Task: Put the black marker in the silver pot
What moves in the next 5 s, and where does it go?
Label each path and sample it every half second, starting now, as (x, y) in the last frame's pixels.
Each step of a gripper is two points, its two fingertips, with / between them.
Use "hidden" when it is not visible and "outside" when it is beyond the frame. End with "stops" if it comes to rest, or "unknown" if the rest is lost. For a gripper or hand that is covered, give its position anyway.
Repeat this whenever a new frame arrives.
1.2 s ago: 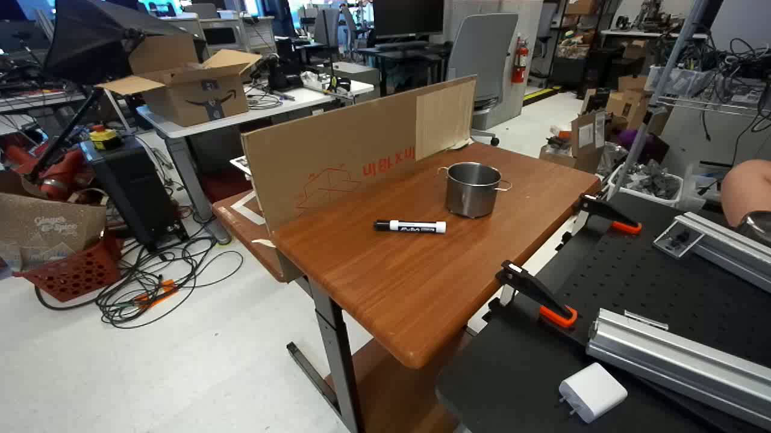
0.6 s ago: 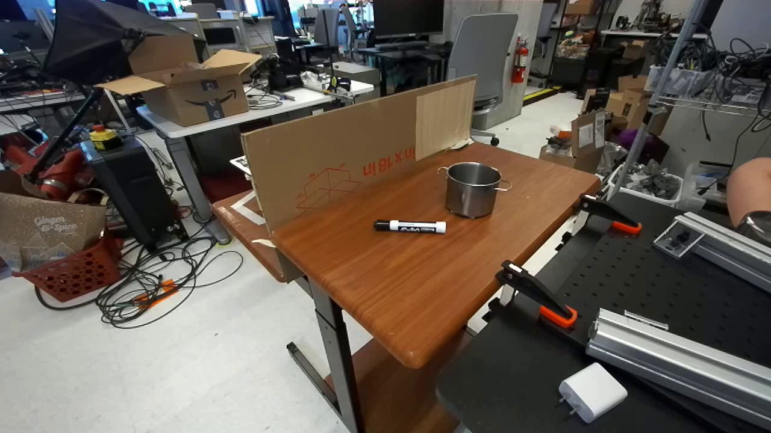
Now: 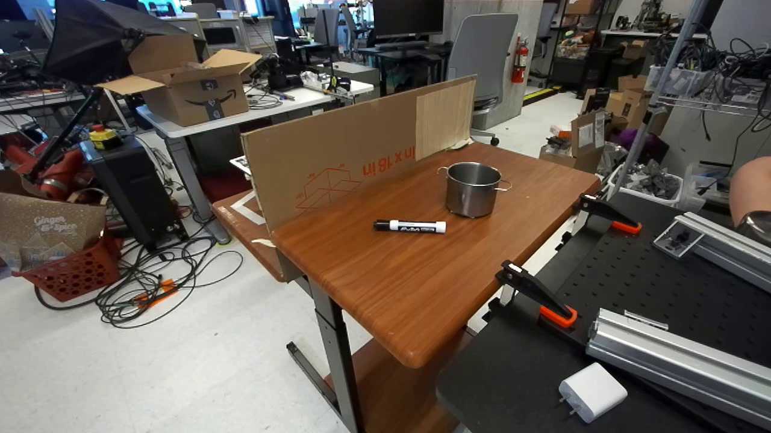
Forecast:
gripper: outside outside (471, 9)/(464, 27) (437, 53)/(441, 71) (425, 109)/(434, 128) (416, 149)/(427, 170) (417, 180)/(426, 204) (415, 204)/(422, 231) (409, 213)/(413, 237) (411, 219)/(412, 226) (405, 212)/(406, 219)

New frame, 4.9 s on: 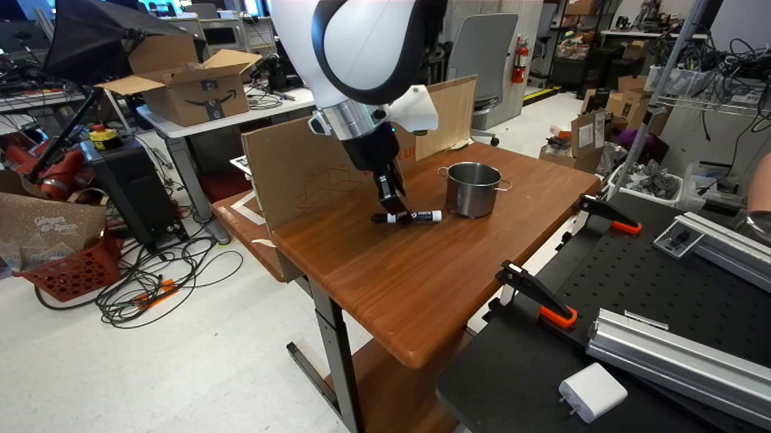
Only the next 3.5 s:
black and white marker: (406, 218) (401, 195) (404, 166) (420, 154) (434, 159) (444, 165) (455, 173) (465, 183)
gripper: (407, 215)/(408, 221) (401, 195)/(401, 201) (403, 162)/(404, 168) (420, 150)/(421, 157) (433, 159)/(435, 166) (445, 164)/(446, 170) (448, 159)/(451, 174) (447, 147)/(455, 177)

